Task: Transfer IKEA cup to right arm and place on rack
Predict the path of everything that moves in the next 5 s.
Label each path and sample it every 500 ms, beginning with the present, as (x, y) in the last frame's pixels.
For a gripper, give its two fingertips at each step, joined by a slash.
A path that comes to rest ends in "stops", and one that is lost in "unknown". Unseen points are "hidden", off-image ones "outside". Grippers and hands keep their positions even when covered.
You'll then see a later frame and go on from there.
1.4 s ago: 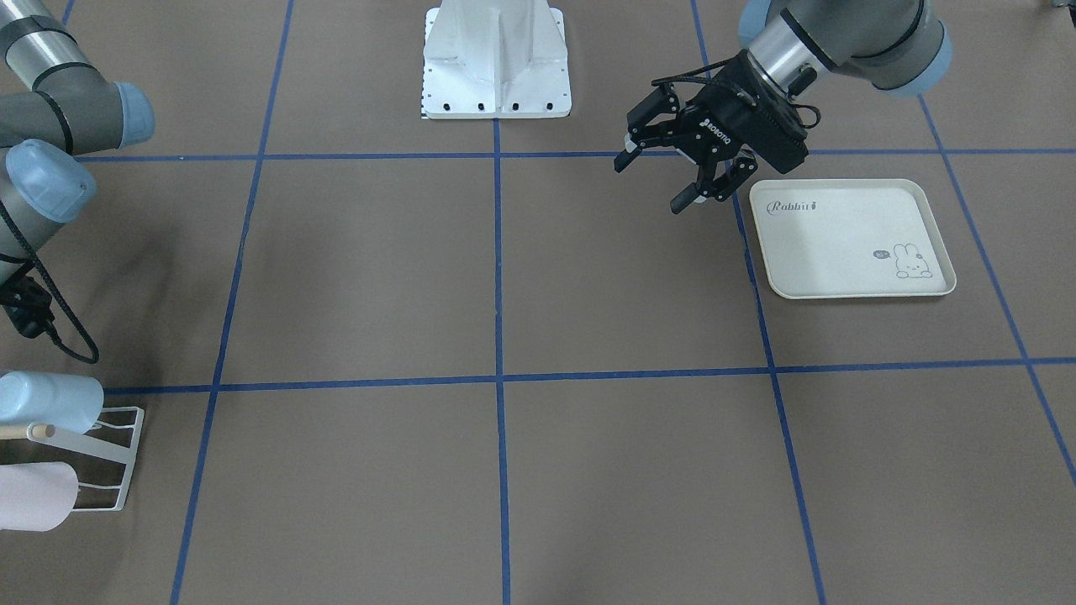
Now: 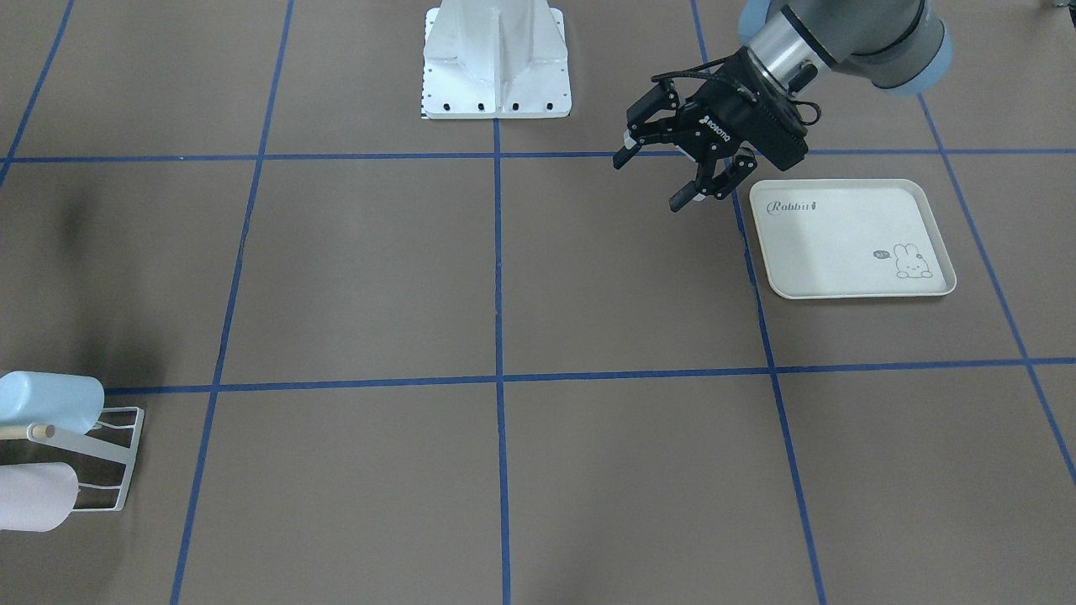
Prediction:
robot's left gripper: (670, 206)/(618, 166) (670, 206)/(618, 166) (671, 206)/(619, 166) (674, 206)/(622, 167) (677, 209)/(626, 170) (760, 234)/(706, 199) (969, 267)/(898, 242) outside/(1043, 248) outside outside outside

